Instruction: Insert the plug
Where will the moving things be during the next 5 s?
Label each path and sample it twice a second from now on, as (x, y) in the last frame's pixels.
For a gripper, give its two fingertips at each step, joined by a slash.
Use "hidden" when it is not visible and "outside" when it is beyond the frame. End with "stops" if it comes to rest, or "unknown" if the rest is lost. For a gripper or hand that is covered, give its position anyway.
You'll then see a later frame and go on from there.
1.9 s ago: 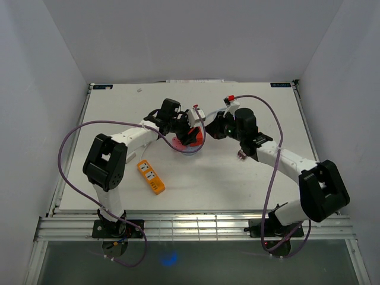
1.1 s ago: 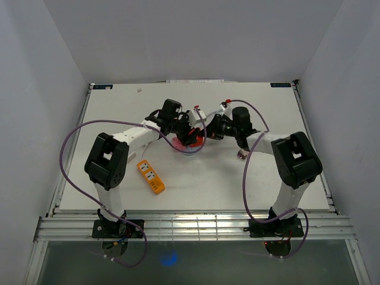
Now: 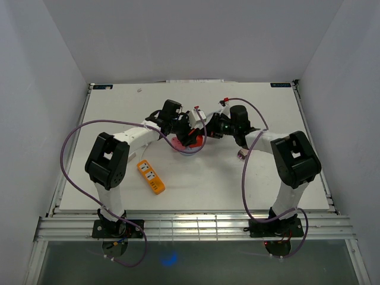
small pinkish-brown plug: (243, 154) (243, 154) (243, 154) (243, 154) (243, 154) (243, 154) (244, 153) (231, 150) (209, 152) (202, 155) (200, 157)
robot's left gripper: (192, 131)/(196, 142) (192, 131)/(197, 142) (190, 128)/(198, 143) (188, 120)/(199, 134) (172, 117)/(189, 123) (162, 118)/(180, 120) (156, 122)/(175, 122) (174, 123)/(189, 128) (186, 128)/(199, 131) (193, 144)/(204, 146) (198, 154)/(204, 155)
robot's right gripper: (199, 132)/(199, 132) (212, 131)/(213, 132) (223, 140)/(237, 142) (238, 140)/(255, 147) (239, 142)/(255, 153) (241, 146)/(254, 156) (243, 147)/(250, 152) (226, 144)/(233, 145) (202, 151)/(207, 145) (196, 157)/(201, 149) (195, 158)/(200, 150)

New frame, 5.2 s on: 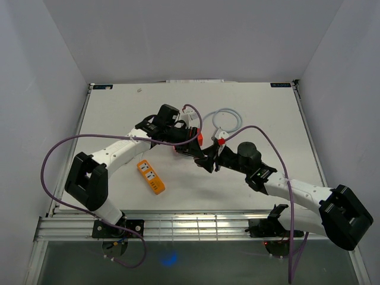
small pinkish-brown plug: (199, 158) (199, 158) hidden (182, 156) (160, 158) (150, 164) (149, 169) (151, 172) stops
robot's left gripper: (199, 156)/(204, 157) (199, 158)/(203, 158) (198, 158)/(202, 158) (179, 153)/(185, 152) (154, 152)/(159, 148) (143, 163)/(149, 159) (144, 171)/(149, 166) (147, 171)/(151, 166) stops
robot's right gripper: (195, 159)/(199, 151) (194, 161)/(199, 153) (192, 162)/(202, 146) (196, 158)/(208, 143) (197, 156)/(210, 141) stops

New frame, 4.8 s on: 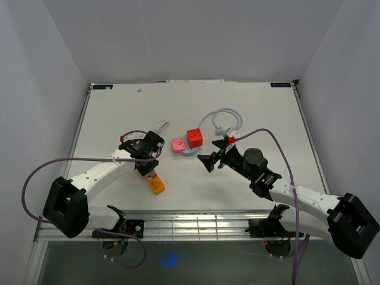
white cube adapter: hidden hidden hidden hidden hidden hidden hidden (128, 155) (128, 155) (129, 155) (135, 150)
robot's left gripper: (147, 171)/(152, 167) (147, 170)/(153, 167) (148, 171)/(153, 168) (147, 171)/(154, 167) (143, 170)/(156, 162) (123, 160)/(138, 147) (112, 154)/(124, 139) (117, 155)/(129, 141) (119, 158)/(130, 144) (122, 157)/(131, 146) (128, 147)/(138, 138)

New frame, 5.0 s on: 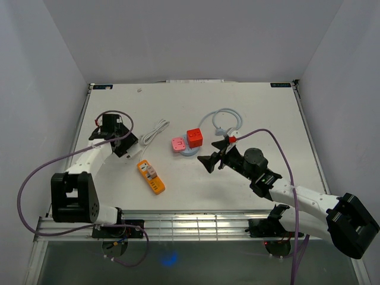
small pinkish-brown plug: (151, 172) (151, 172) (151, 172) (151, 172) (151, 172) (151, 172) (151, 172) (151, 172) (159, 170) (167, 169) (169, 169)
white cube adapter: (134, 150) (150, 140) (165, 142) (169, 144) (173, 146) (175, 148) (178, 149) (181, 147) (188, 143) (192, 142) (185, 148)
orange power strip: (151, 177) (151, 177) (151, 177) (151, 177) (151, 177) (151, 177) (151, 177) (151, 177) (158, 174) (166, 172) (168, 172)
red cube adapter: (195, 138) (195, 138) (195, 138) (195, 138) (195, 138) (195, 138) (195, 138) (195, 138) (200, 139) hidden (216, 144)
pink square adapter: (179, 144) (179, 144) (179, 144) (179, 144) (179, 144) (179, 144) (179, 144) (179, 144) (184, 146) (195, 148) hidden
round light-blue power socket: (189, 146) (189, 146) (189, 146) (189, 146) (189, 146) (189, 146) (189, 146) (189, 146) (194, 147) (205, 150) (208, 151)
robot's left gripper: (127, 151)/(137, 141) (144, 138)/(152, 131) (162, 140)/(169, 133) (168, 141)/(175, 134) (156, 135)/(169, 123) (133, 154)/(144, 138) (133, 156)/(143, 141) (132, 145)/(140, 131) (171, 138)/(180, 130) (190, 140)/(201, 132) (158, 127)/(170, 114)
robot's right gripper: (198, 156)/(211, 143) (184, 159)/(193, 146) (168, 144)/(176, 133) (171, 144)/(175, 139) (173, 147)/(176, 142) (176, 150)/(179, 145) (177, 151)/(180, 146) (180, 150)/(184, 145) (188, 145)/(192, 141) (192, 143)/(197, 138) (183, 152)/(186, 146)

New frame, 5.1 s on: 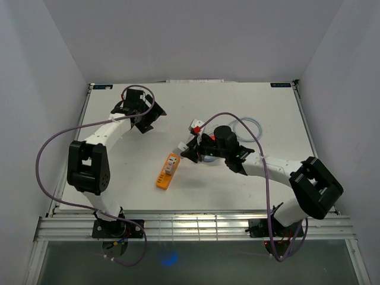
white cube adapter: (182, 149) (173, 154) (172, 156) (172, 156) (172, 156) (169, 153) stops
robot's left gripper: (153, 127)/(166, 114) (147, 142)/(161, 131) (147, 145)/(161, 134) (148, 144)/(162, 133) (149, 144)/(163, 133) (149, 149)/(163, 139) (146, 151)/(159, 141) stops
robot's right gripper: (181, 153)/(184, 147) (173, 157)/(175, 151) (172, 158)/(174, 152) (172, 158)/(175, 151) (173, 159)/(175, 152) (169, 157)/(172, 151) (168, 157)/(171, 150) (167, 157)/(170, 151) (168, 156)/(172, 148) (168, 156)/(173, 145) (168, 155)/(176, 139)

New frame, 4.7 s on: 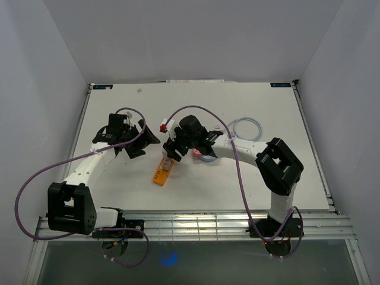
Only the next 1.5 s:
robot's left gripper: (145, 152)/(159, 141) (143, 149)/(157, 139) (139, 150)/(152, 144) (133, 153)/(146, 149)
robot's right gripper: (168, 156)/(174, 143) (173, 155)/(182, 139) (202, 148)/(217, 138) (230, 149)/(249, 148)

